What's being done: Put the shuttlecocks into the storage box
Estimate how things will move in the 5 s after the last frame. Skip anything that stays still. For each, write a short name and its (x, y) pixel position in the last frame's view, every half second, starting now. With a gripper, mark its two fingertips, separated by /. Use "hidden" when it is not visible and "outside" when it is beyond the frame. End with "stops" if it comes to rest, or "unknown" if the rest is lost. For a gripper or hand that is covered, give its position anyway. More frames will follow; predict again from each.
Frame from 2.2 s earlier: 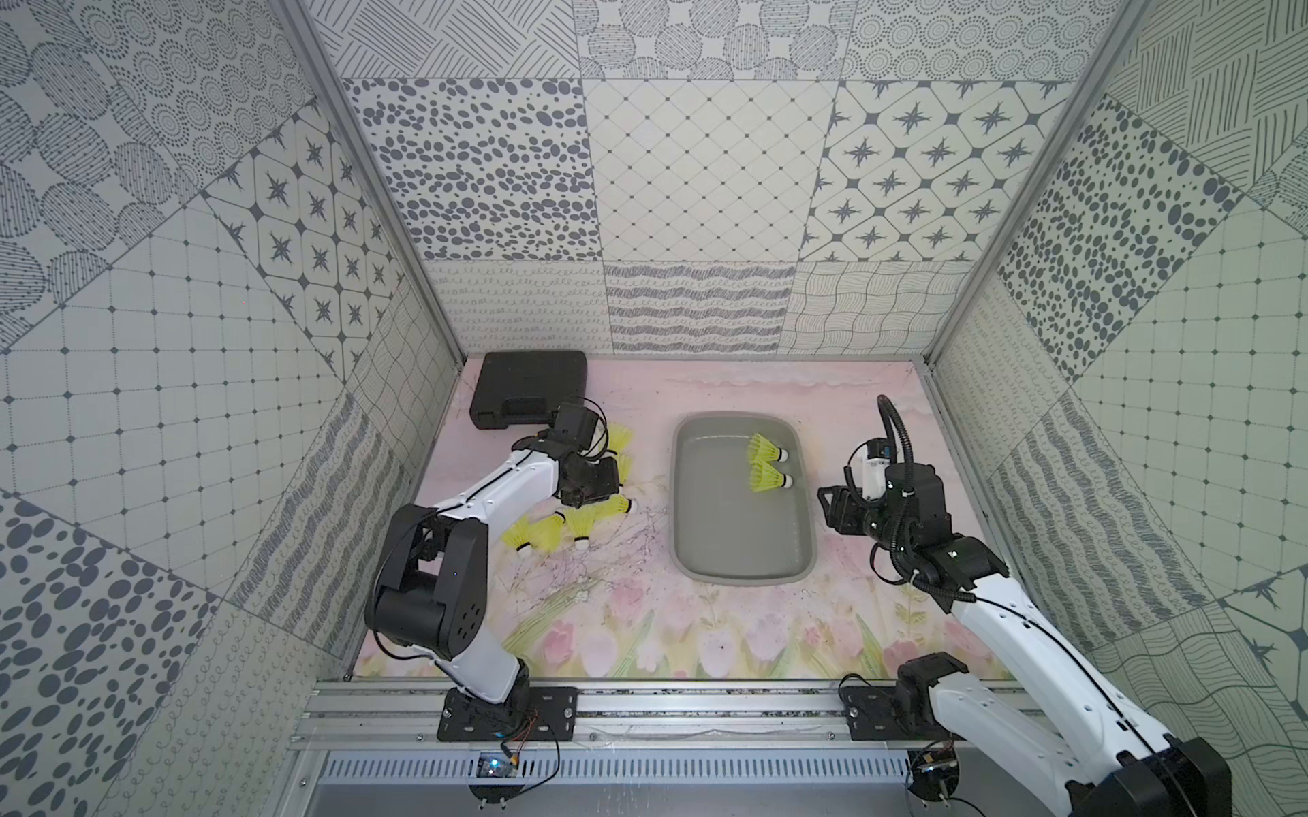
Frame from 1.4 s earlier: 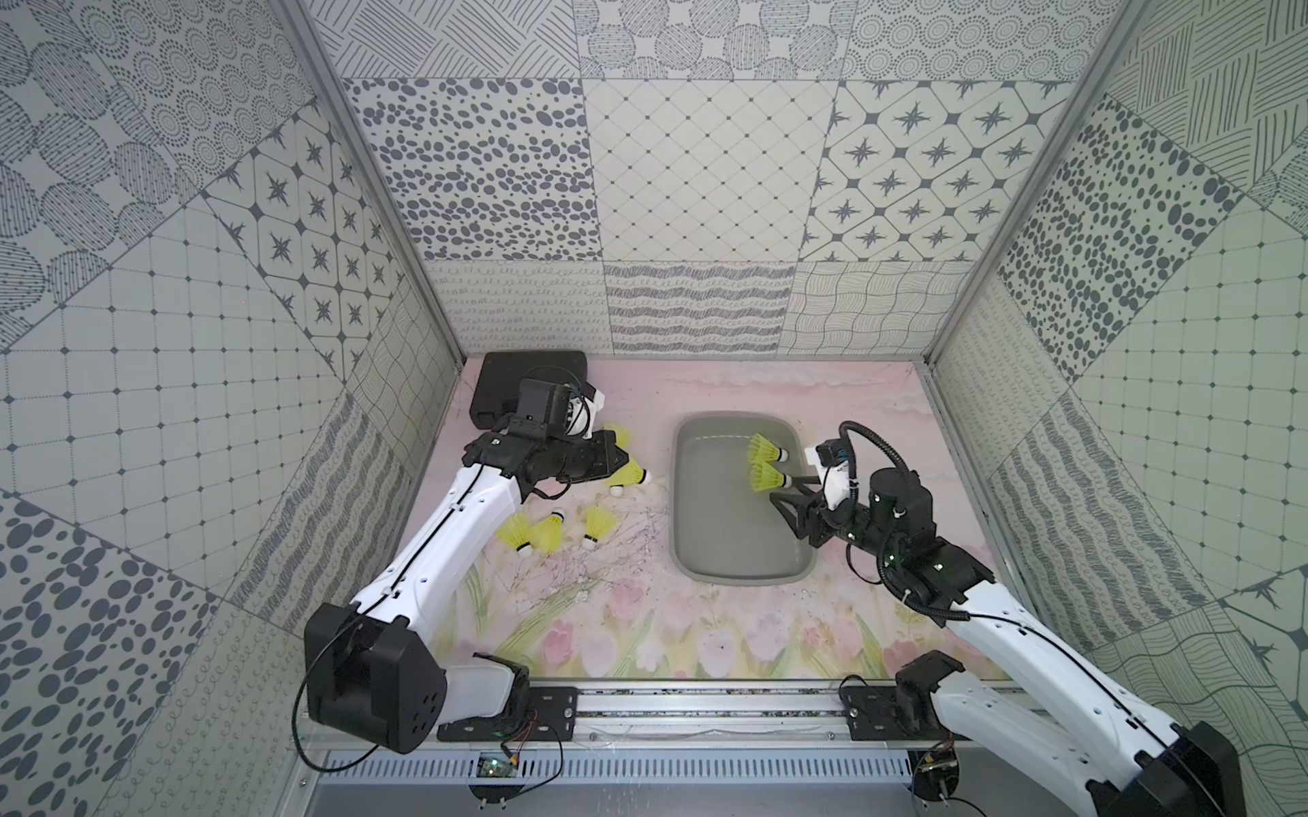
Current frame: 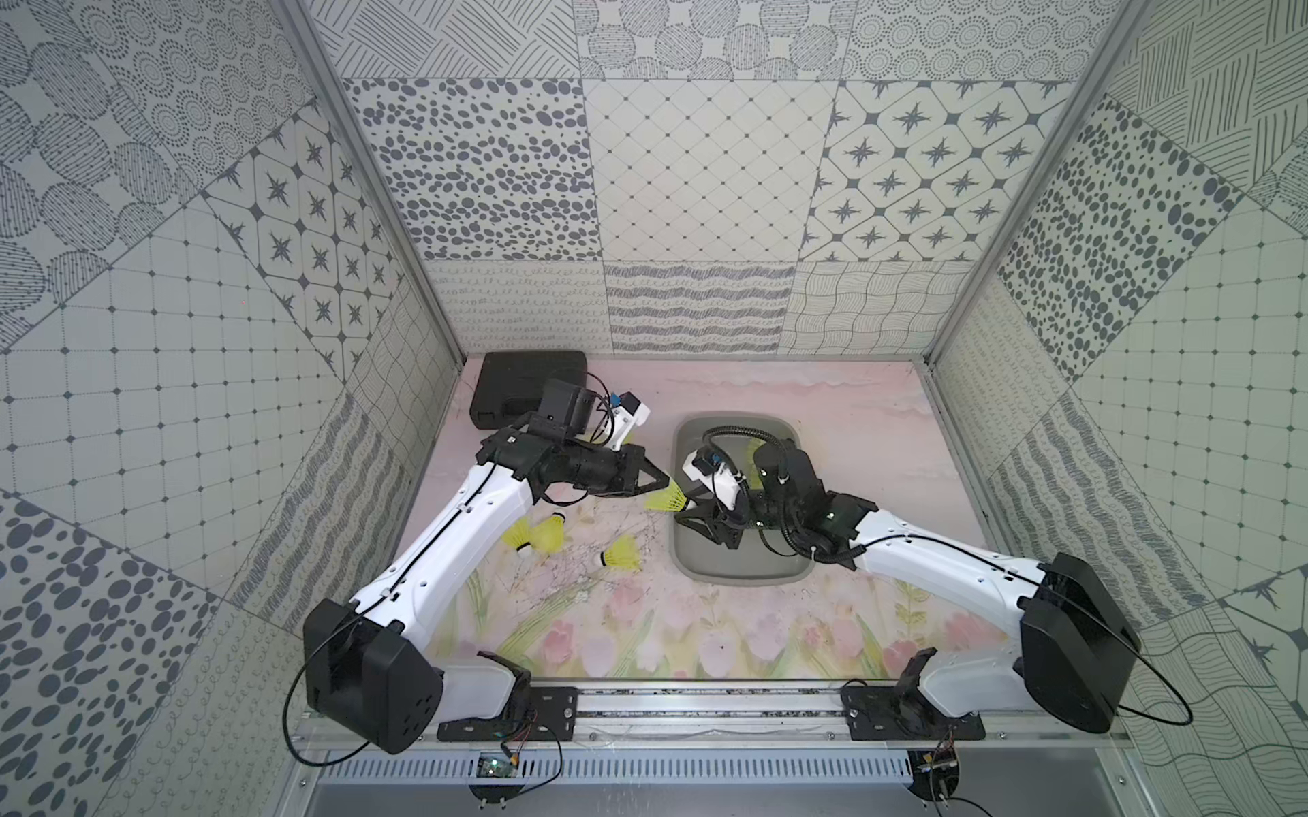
yellow shuttlecock: (666, 498) (673, 492) (672, 495) (681, 502) (703, 504) (726, 507) (748, 509) (760, 507) stops
robot's left gripper: (666, 482)/(666, 482) (661, 483)/(671, 482) (665, 486)/(666, 486) (673, 492)/(673, 492) (694, 494)/(694, 494) (722, 498)/(722, 498) (749, 499)/(749, 499) (758, 499)/(758, 499) (765, 494)/(765, 493) stops
robot's right gripper: (675, 520)/(683, 501) (678, 512)/(684, 500) (679, 513)/(685, 501) (699, 511)/(718, 486) (785, 483)/(814, 478) (805, 503)/(831, 507) (803, 512)/(824, 515) (799, 513)/(817, 516) stops

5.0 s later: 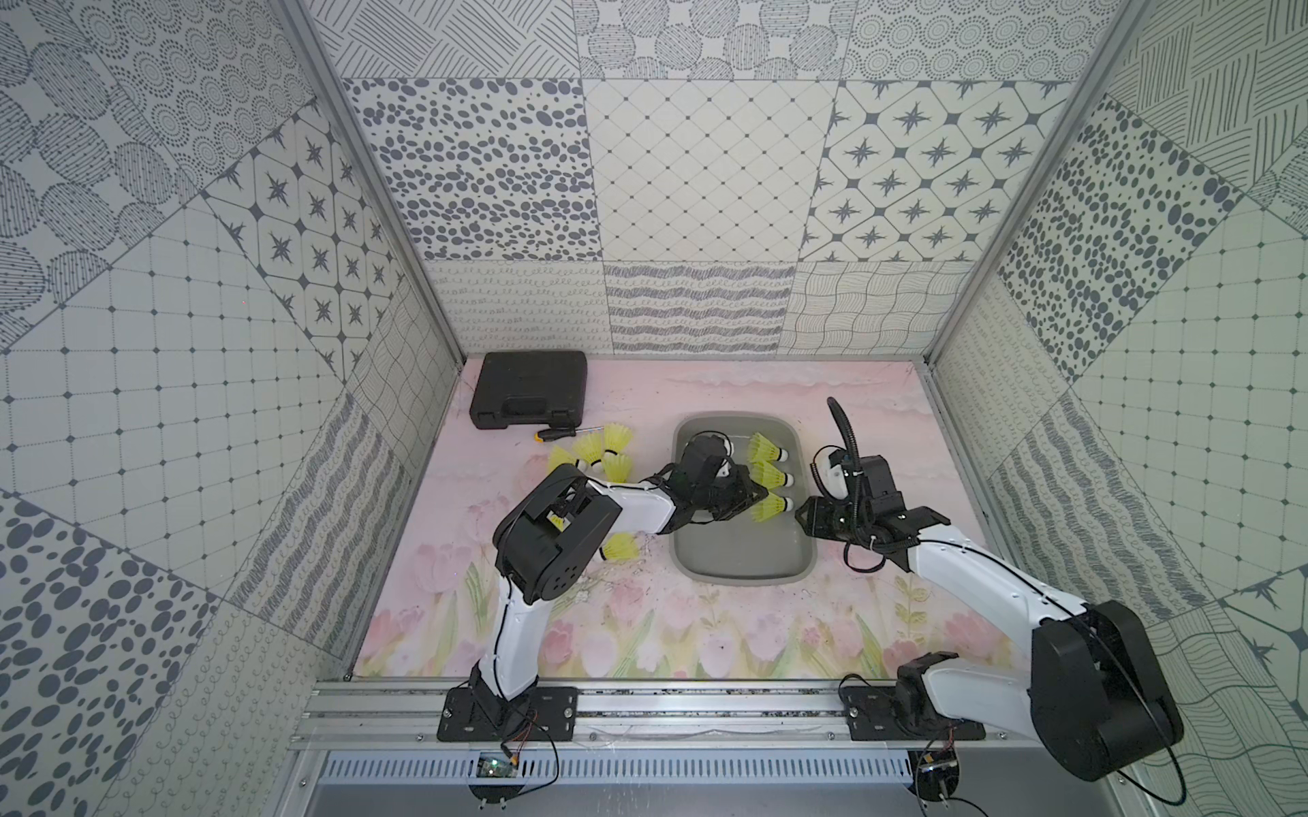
robot's left gripper: (768, 494)/(768, 494) (770, 493)/(770, 493) (769, 491)/(775, 487) (764, 492)/(773, 486) (764, 493)/(775, 485) (740, 486)/(757, 477) (680, 477)/(703, 470) (617, 506)/(648, 501) (607, 529)/(636, 529) (612, 536)/(631, 537) (619, 529)/(620, 529)
robot's right gripper: (796, 514)/(813, 517) (795, 515)/(812, 518) (795, 515)/(812, 518) (795, 515)/(813, 518) (797, 513)/(817, 516) (807, 505)/(833, 509) (811, 504)/(837, 507) (817, 495)/(845, 498) stops

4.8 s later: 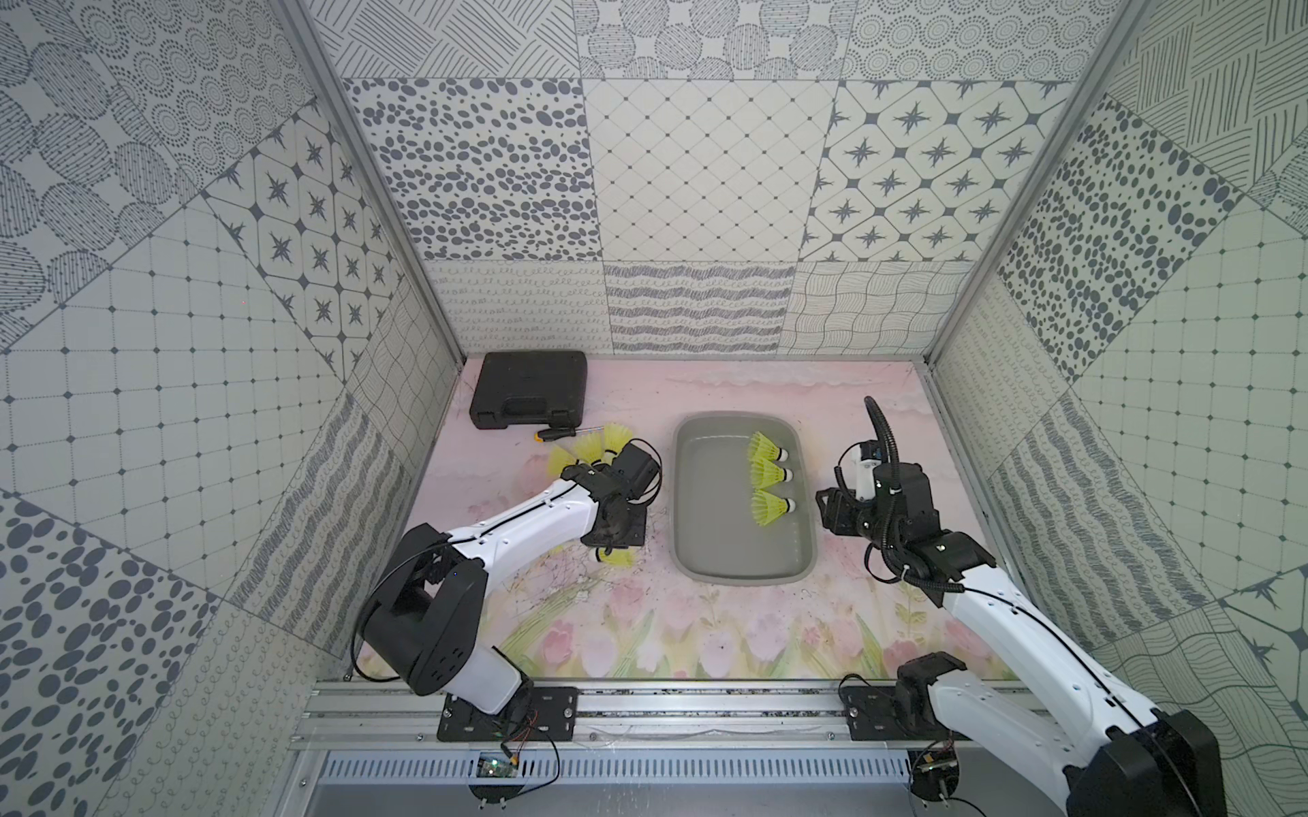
yellow shuttlecock: (615, 549) (636, 523) (661, 488) (699, 471) (708, 466) (713, 466) (716, 471) (719, 476) (719, 481) stops
robot's left gripper: (621, 536)/(621, 536) (618, 513)/(618, 513) (643, 480)/(643, 480) (684, 466)/(684, 466) (693, 459)/(693, 459) (694, 458)/(694, 458) (695, 460)/(695, 459) (681, 444)/(698, 438) (689, 454)/(710, 462) (693, 482)/(709, 493) (698, 487)/(711, 497)
robot's right gripper: (818, 495)/(846, 497) (805, 490)/(830, 489) (752, 509)/(774, 491) (708, 513)/(728, 490) (703, 498)/(724, 476) (709, 491)/(720, 479) (710, 486)/(719, 477) (718, 501)/(727, 491) (716, 507)/(726, 498) (712, 513)/(721, 504) (711, 519)/(719, 510)

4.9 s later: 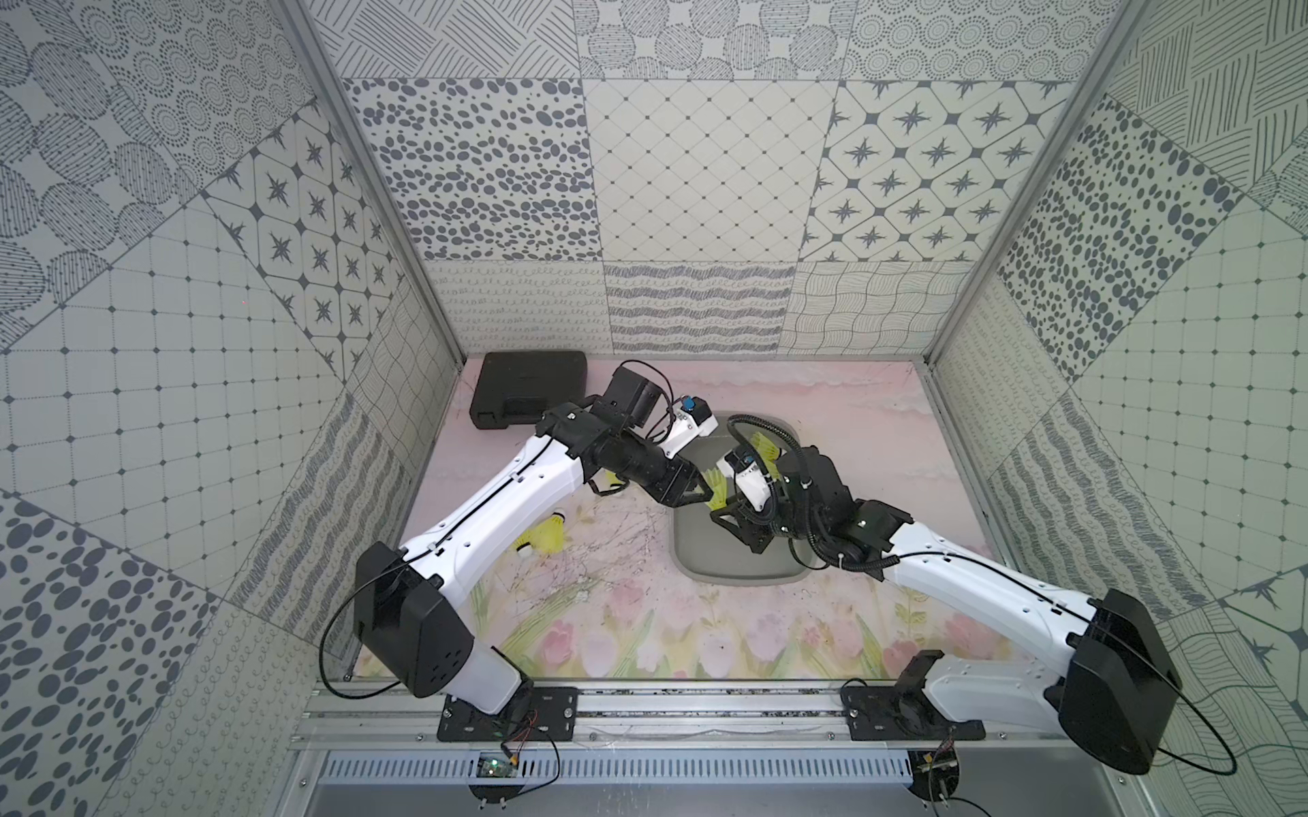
yellow shuttlecock: (719, 488) (719, 488) (719, 492) (717, 492) (717, 492) (716, 493) (714, 494) (721, 504) (740, 522) (753, 530) (761, 538)
robot's left gripper: (698, 487)/(711, 497) (698, 486)/(714, 500) (710, 498)/(713, 501) (700, 489)/(718, 505) (706, 492)/(717, 503) (705, 496)/(712, 503) (706, 501)/(707, 501) (713, 503)/(713, 504) (735, 518)/(736, 517) (751, 521)/(752, 521) (758, 529)/(758, 529)
robot's right gripper: (711, 518)/(719, 509) (711, 518)/(719, 509) (712, 522)/(720, 514) (713, 521)/(721, 513) (713, 522)/(721, 513) (716, 521)/(725, 512) (717, 521)/(727, 512) (742, 499)/(770, 485) (789, 506)/(819, 503) (794, 513)/(822, 514) (792, 515)/(818, 516)

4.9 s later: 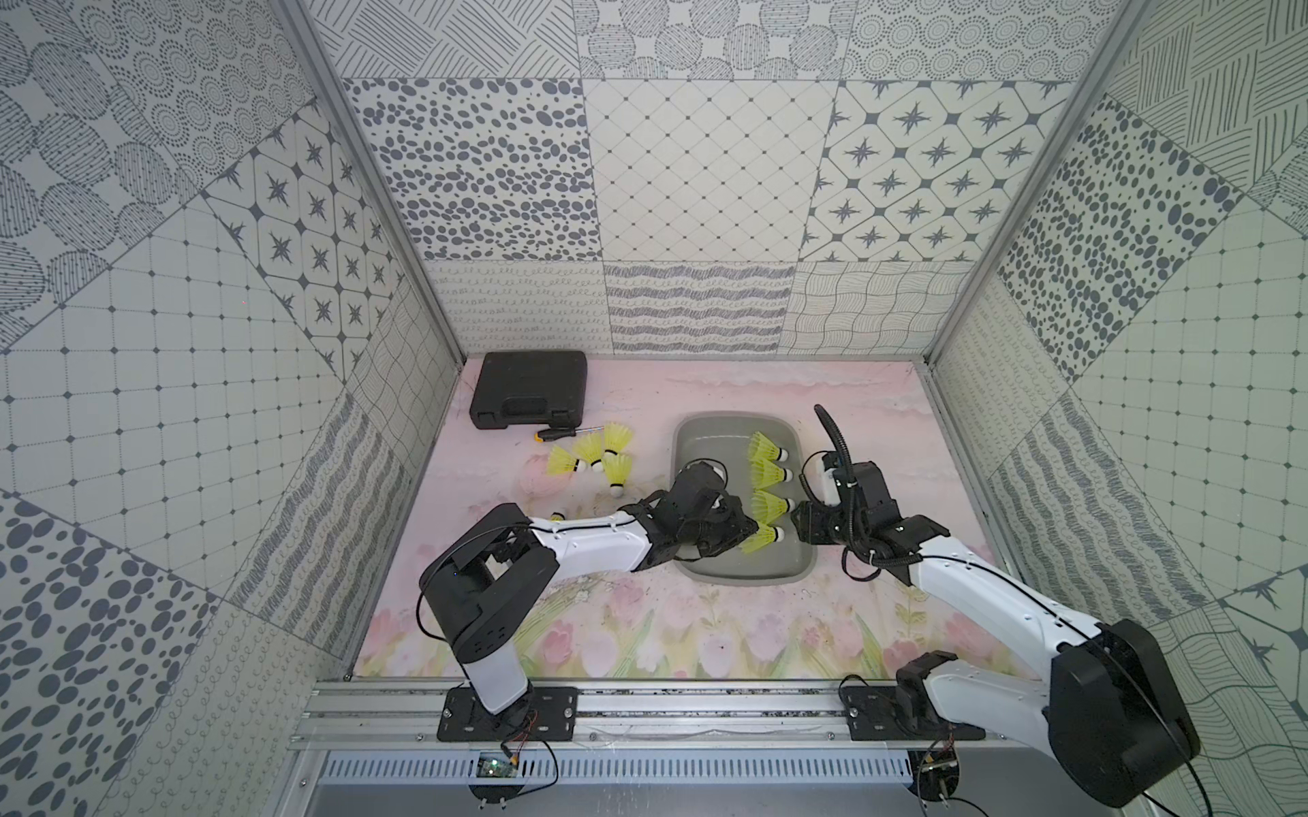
robot's left gripper: (757, 528)/(758, 527) (764, 536)/(765, 536) (775, 531)/(775, 530) (773, 519)/(773, 519) (772, 520)/(775, 518) (764, 519)/(777, 510) (759, 521)/(772, 513) (767, 525)/(776, 519) (766, 524)/(781, 515) (754, 530)/(773, 519) (751, 536)/(770, 524)

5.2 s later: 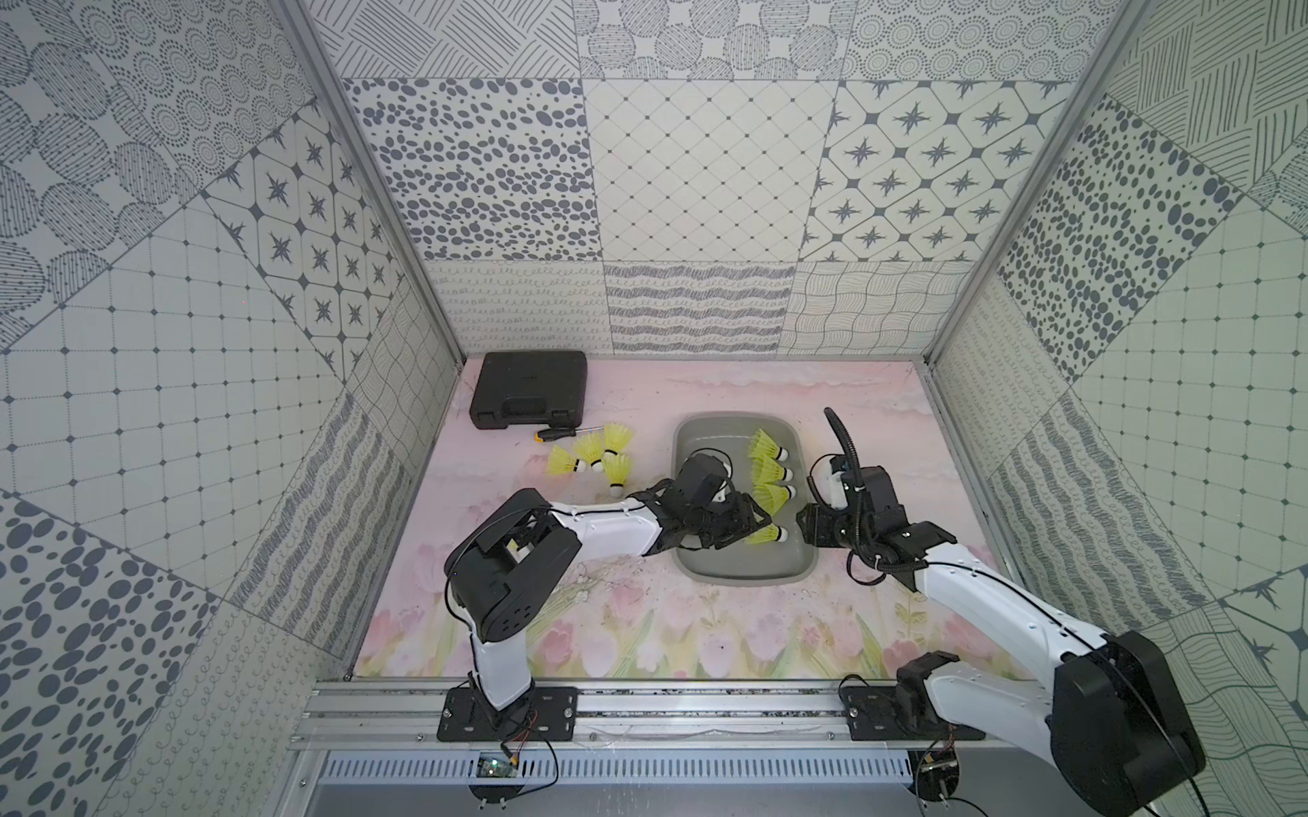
robot's left gripper: (751, 531)/(771, 521) (758, 519)/(771, 514) (754, 530)/(771, 526) (750, 539)/(767, 536) (758, 549)/(768, 547) (775, 544)/(775, 544) (776, 530)/(777, 530) (774, 524)/(783, 520) (764, 523)/(783, 517) (720, 494)/(744, 488) (612, 477)/(639, 466)
robot's right gripper: (798, 517)/(824, 518) (797, 517)/(824, 519) (798, 517)/(824, 518) (797, 517)/(823, 518) (796, 517)/(822, 518) (795, 517)/(821, 518) (795, 518)/(821, 519) (795, 518)/(821, 519) (795, 518)/(821, 519) (804, 508)/(831, 510) (819, 497)/(849, 499)

